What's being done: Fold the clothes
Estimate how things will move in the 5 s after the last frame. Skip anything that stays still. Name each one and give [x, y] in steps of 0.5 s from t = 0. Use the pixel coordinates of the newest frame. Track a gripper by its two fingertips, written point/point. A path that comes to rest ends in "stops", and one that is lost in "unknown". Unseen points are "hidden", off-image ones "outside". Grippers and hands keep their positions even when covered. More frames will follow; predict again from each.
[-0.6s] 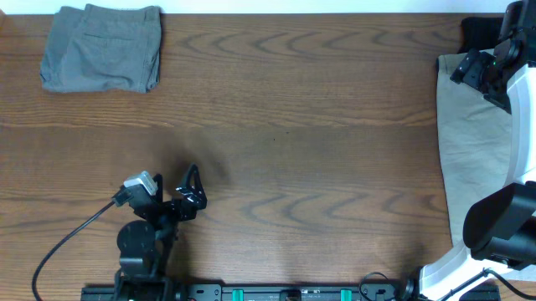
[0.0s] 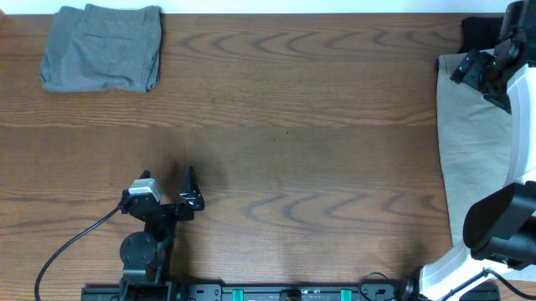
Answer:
robot's right gripper: [466, 76]/[506, 101] [466, 76]/[506, 101] [466, 76]/[506, 101] [466, 76]/[506, 101] [462, 62]/[506, 88] [426, 54]/[483, 74] [417, 107]/[464, 120] [380, 162]/[420, 161] [396, 163]/[436, 168] [402, 163]/[442, 170] [402, 163]/[442, 170]

